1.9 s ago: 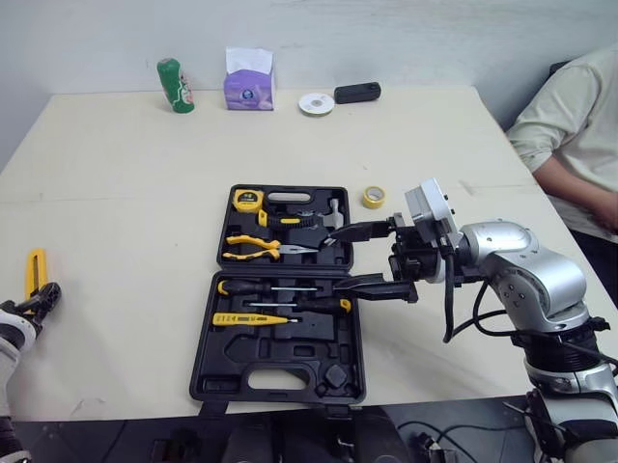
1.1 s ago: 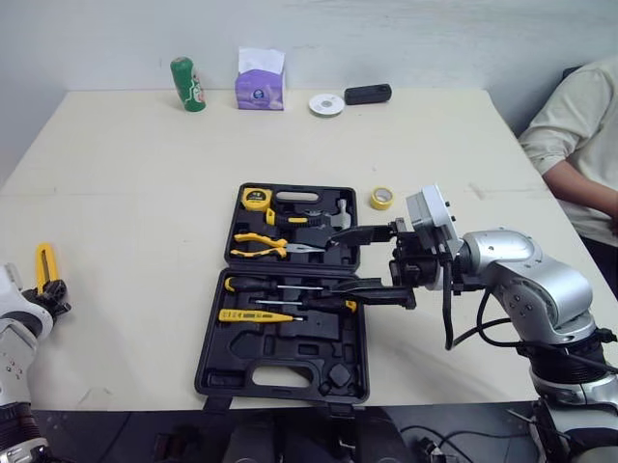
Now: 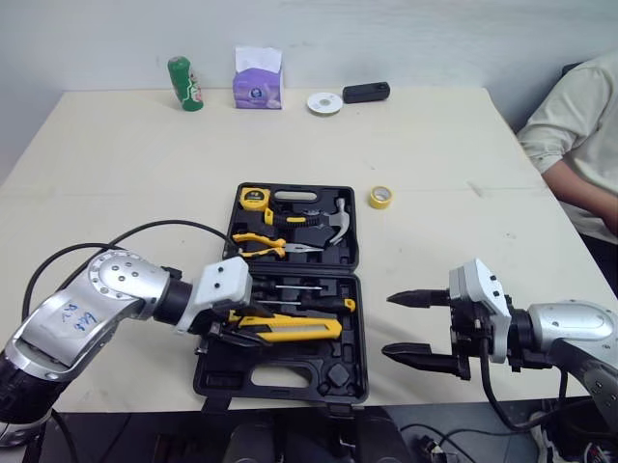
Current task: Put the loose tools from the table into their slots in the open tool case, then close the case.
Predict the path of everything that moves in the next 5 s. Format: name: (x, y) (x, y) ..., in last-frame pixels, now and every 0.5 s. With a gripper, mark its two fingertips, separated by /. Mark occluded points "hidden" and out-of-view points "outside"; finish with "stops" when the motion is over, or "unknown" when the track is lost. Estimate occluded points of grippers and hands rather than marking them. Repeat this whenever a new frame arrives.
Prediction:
yellow utility knife: (288, 329) (287, 339) (287, 349) (289, 346) (288, 334) (288, 337) (288, 345) (289, 349) stops
left gripper: (274, 315)/(272, 344) (272, 326)/(271, 354) (270, 337)/(269, 364) (272, 333)/(271, 361) (273, 320)/(270, 348) (278, 315)/(273, 351) (283, 313)/(277, 358) (291, 324)/(286, 357) (295, 344)/(293, 350) (289, 349)/(288, 357) (197, 291)/(216, 302)
right gripper: (386, 299)/(381, 350) (392, 297)/(384, 347) (397, 294)/(387, 344) (392, 297)/(383, 348) (390, 300)/(382, 351) (389, 300)/(381, 351) (388, 299)/(381, 350) (386, 298)/(379, 350) (382, 300)/(377, 354) (383, 304)/(377, 357) (473, 268)/(447, 301)

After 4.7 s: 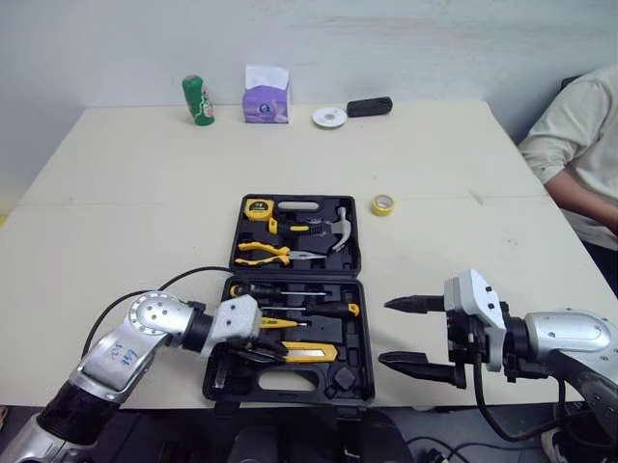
yellow utility knife: (287, 352) (288, 351) (288, 351) (280, 353) stops
yellow tape roll: (382, 205) (383, 203) (383, 202) (373, 197) (369, 195) (365, 194) (361, 193) (361, 193) hidden (376, 187) (419, 278)
black tool case: (292, 303) (292, 301) (292, 301) (284, 301) (280, 301) (278, 301) (276, 302) (276, 302) (276, 302) (278, 302) (281, 300)
left gripper: (288, 351)/(286, 361) (137, 251)/(169, 262) (94, 259)/(132, 271) (188, 217)/(212, 250) (254, 188)/(271, 236) (256, 187)/(275, 235) (259, 185)/(279, 233) (260, 188)/(280, 234) (260, 188)/(280, 234) (270, 192)/(289, 241) (316, 273)/(310, 336)
right gripper: (383, 305)/(378, 358) (532, 244)/(493, 263) (557, 258)/(518, 274) (482, 198)/(458, 232) (400, 179)/(392, 215) (382, 184)/(375, 208) (363, 190)/(358, 201) (360, 193)/(357, 200) (358, 192)/(356, 198) (380, 186)/(377, 192) (423, 279)/(423, 287)

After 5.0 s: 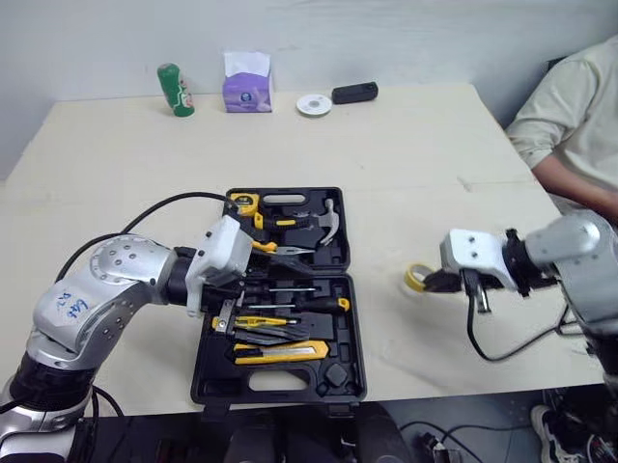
yellow tape roll: (419, 278) (421, 315) (417, 311) (418, 311) (417, 311) (416, 311) (410, 313) (400, 318) (389, 322) (347, 360) (344, 370)
left gripper: (316, 273)/(310, 336) (322, 274)/(316, 339) (322, 270)/(319, 332) (326, 273)/(325, 335) (331, 276)/(330, 338) (333, 276)/(332, 337) (327, 281)/(325, 343) (316, 292)/(313, 353) (305, 303)/(301, 363) (295, 323)/(290, 385) (296, 329)/(289, 391)
right gripper: (423, 279)/(423, 287) (424, 318)/(426, 328) (416, 303)/(425, 328) (414, 287)/(444, 334) (418, 296)/(450, 333) (417, 306)/(444, 334) (411, 314)/(430, 336) (403, 321)/(415, 337) (395, 327)/(400, 338) (354, 364)/(359, 372) (350, 374)/(355, 383)

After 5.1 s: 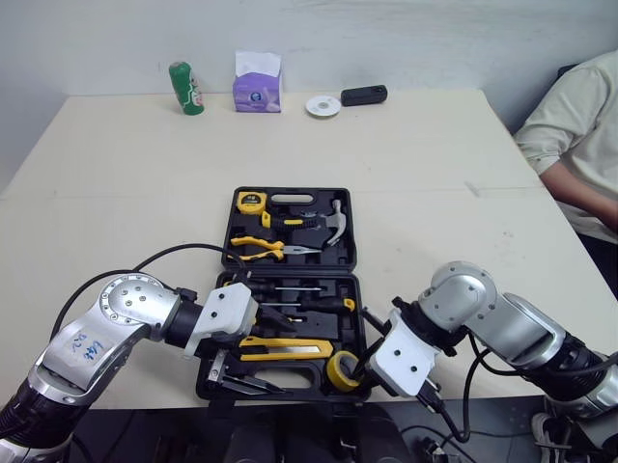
yellow utility knife: (282, 349) (285, 350) (283, 350) (282, 350) (282, 351) (282, 351) (285, 349) (302, 336) (304, 335) (301, 336) (300, 336)
yellow tape roll: (345, 370) (344, 374) (343, 374) (342, 375) (341, 376) (342, 376) (345, 373) (362, 359) (365, 356) (362, 355) (360, 354)
black tool case: (287, 298) (289, 298) (287, 299) (286, 299) (286, 300) (286, 300) (289, 298) (306, 288) (308, 286) (304, 286) (302, 286)
left gripper: (296, 329)/(289, 392) (297, 328)/(290, 391) (297, 326)/(288, 389) (294, 321)/(281, 382) (250, 302)/(245, 340) (196, 277)/(200, 286) (219, 272)/(219, 276) (244, 263)/(244, 267) (241, 258)/(245, 264) (220, 234)/(245, 242) (222, 236)/(250, 238)
right gripper: (351, 375)/(356, 384) (335, 369)/(357, 397) (328, 378)/(336, 388) (325, 376)/(329, 381) (353, 327)/(354, 332) (386, 264)/(385, 269) (368, 268)/(367, 273) (369, 262)/(369, 267) (375, 251)/(370, 257) (386, 215)/(357, 227) (375, 219)/(347, 229)

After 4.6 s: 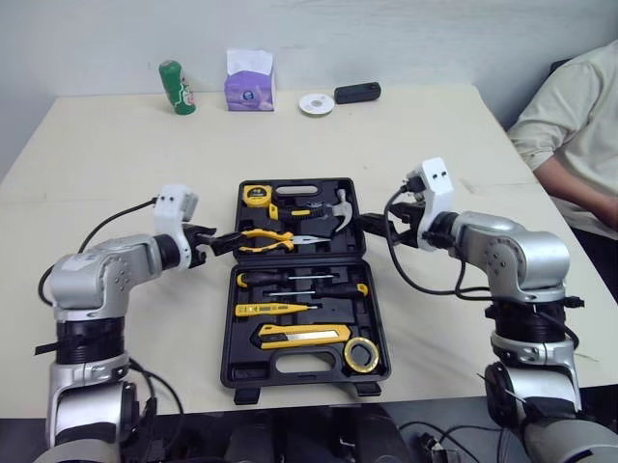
yellow utility knife: (300, 336) (299, 336) (301, 336) (306, 333) (306, 304) hidden hidden hidden hidden hidden hidden
yellow tape roll: (361, 355) (360, 354) (362, 355) (369, 349) (366, 319) hidden hidden hidden hidden hidden hidden
black tool case: (303, 286) (302, 286) (304, 286) (309, 281) (309, 239) (305, 233) (299, 269) (302, 276) (306, 275) (310, 275) (313, 274)
left gripper: (216, 230)/(245, 237) (223, 237)/(251, 238) (237, 235)/(251, 238) (243, 234)/(252, 239) (241, 207)/(247, 213) (207, 218)/(221, 231) (152, 266)/(182, 289) (173, 257)/(197, 276) (212, 232)/(225, 244) (252, 208)/(253, 212) (255, 214)/(256, 218)
right gripper: (388, 207)/(354, 221) (372, 222)/(346, 231) (359, 225)/(346, 231) (355, 223)/(348, 229) (364, 198)/(359, 204) (397, 206)/(387, 225) (441, 246)/(423, 284) (430, 278)/(415, 310) (405, 309)/(397, 328) (380, 340)/(379, 345) (382, 332)/(381, 338)

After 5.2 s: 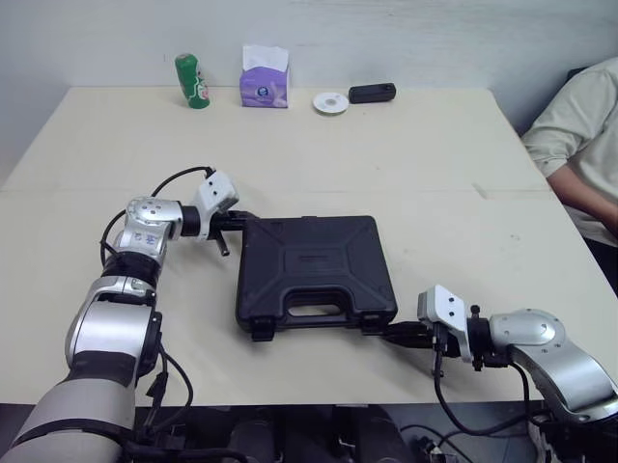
black tool case: (314, 274) (327, 279) (341, 284) (338, 284) (337, 284) (330, 284) stops
left gripper: (257, 216)/(258, 221) (253, 233)/(253, 238) (279, 221)/(279, 225) (385, 236)/(384, 240) (398, 259)/(395, 264) stops
right gripper: (382, 329)/(381, 335) (405, 320)/(404, 326) (430, 307)/(429, 312) (416, 291)/(415, 295) (413, 293)/(412, 297) (411, 278)/(409, 283) (407, 273)/(405, 278) (409, 287)/(408, 290) (407, 282)/(405, 287) (411, 280)/(410, 285) (408, 287)/(408, 291)

